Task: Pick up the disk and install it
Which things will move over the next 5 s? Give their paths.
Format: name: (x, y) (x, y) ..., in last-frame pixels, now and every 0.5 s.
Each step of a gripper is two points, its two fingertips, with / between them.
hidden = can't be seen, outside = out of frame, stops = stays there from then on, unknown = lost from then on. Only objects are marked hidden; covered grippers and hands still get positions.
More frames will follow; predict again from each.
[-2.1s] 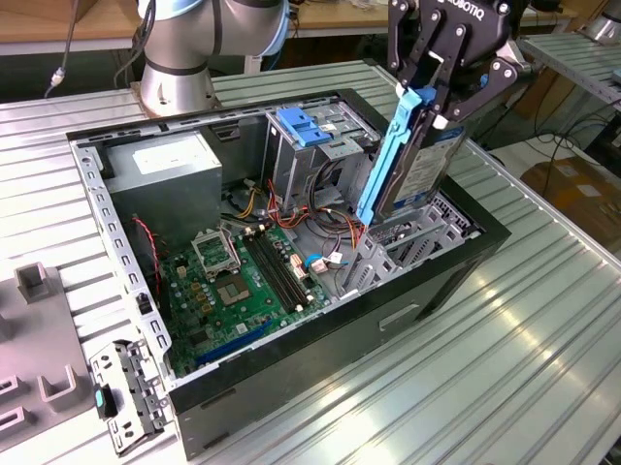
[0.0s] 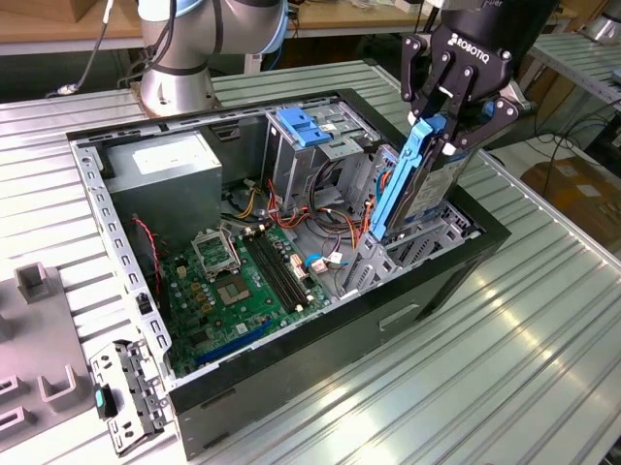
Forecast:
hard disk in blue caddy: (430, 173) (428, 178) (426, 182) (424, 187) (422, 191) (419, 198) (416, 205) (412, 213) (410, 217) (408, 221) (406, 225)
gripper: (416, 147)/(434, 163) (415, 150)/(433, 166) (414, 152)/(432, 168) (411, 158)/(429, 174) (409, 164)/(426, 180) (405, 173)/(421, 188) (402, 179)/(418, 195) (398, 187)/(414, 203) (394, 196)/(409, 212) (391, 202)/(406, 218) (389, 208)/(403, 223)

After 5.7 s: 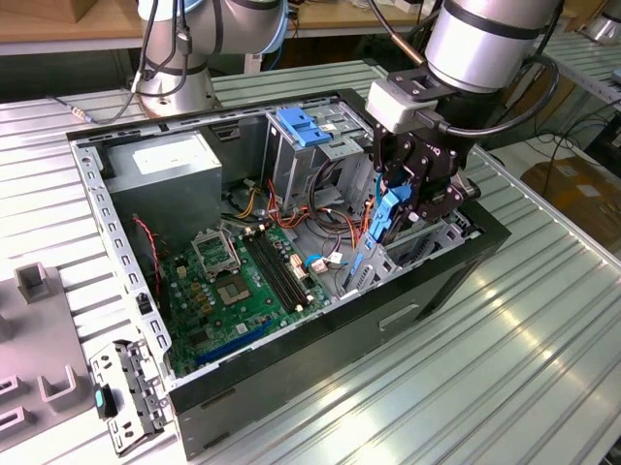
hard disk in blue caddy: (403, 231) (391, 254) stops
gripper: (389, 208)/(403, 223) (387, 205)/(406, 225) (387, 206)/(405, 225) (396, 215)/(396, 216) (396, 215)/(396, 216) (396, 215)/(396, 216) (396, 215)/(396, 216) (402, 213)/(402, 213) (412, 209)/(413, 209) (415, 207)/(415, 207) (418, 200)/(418, 200)

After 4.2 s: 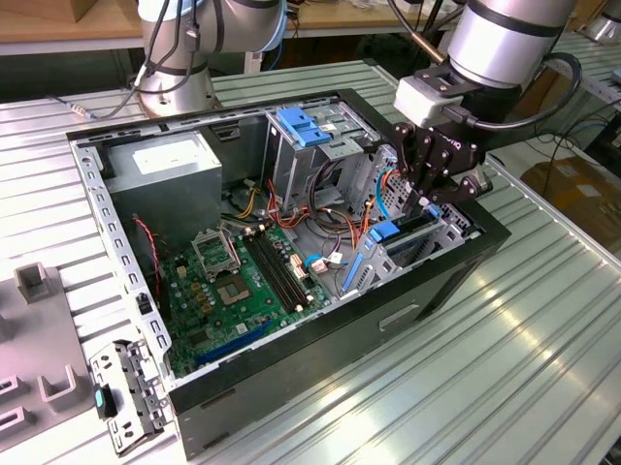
gripper: (413, 208)/(413, 209) (416, 204)/(416, 205) (419, 199)/(419, 199) (427, 194)/(428, 194) (434, 187)/(435, 187) (430, 179)/(430, 179) (430, 178)/(431, 179) (431, 177)/(432, 177) (431, 171)/(432, 172) (433, 168)/(433, 168) (434, 167)/(434, 167)

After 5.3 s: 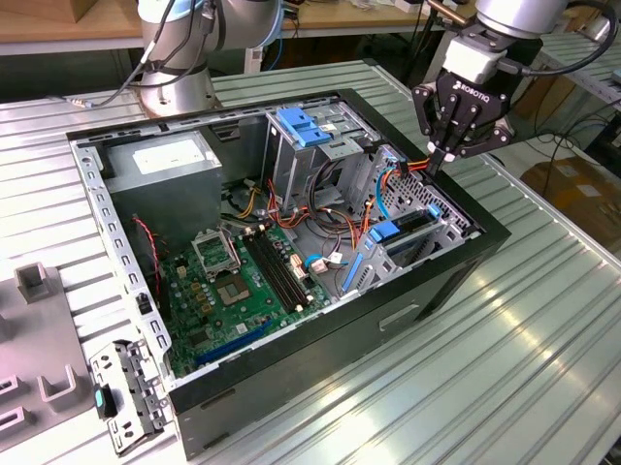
gripper: (434, 167)/(434, 167) (434, 167)/(434, 167) (434, 167)/(435, 167) (435, 167)/(435, 167) (436, 164)/(436, 165) (437, 159)/(437, 159) (438, 155)/(438, 155) (439, 153)/(439, 153) (437, 151)/(442, 154) stops

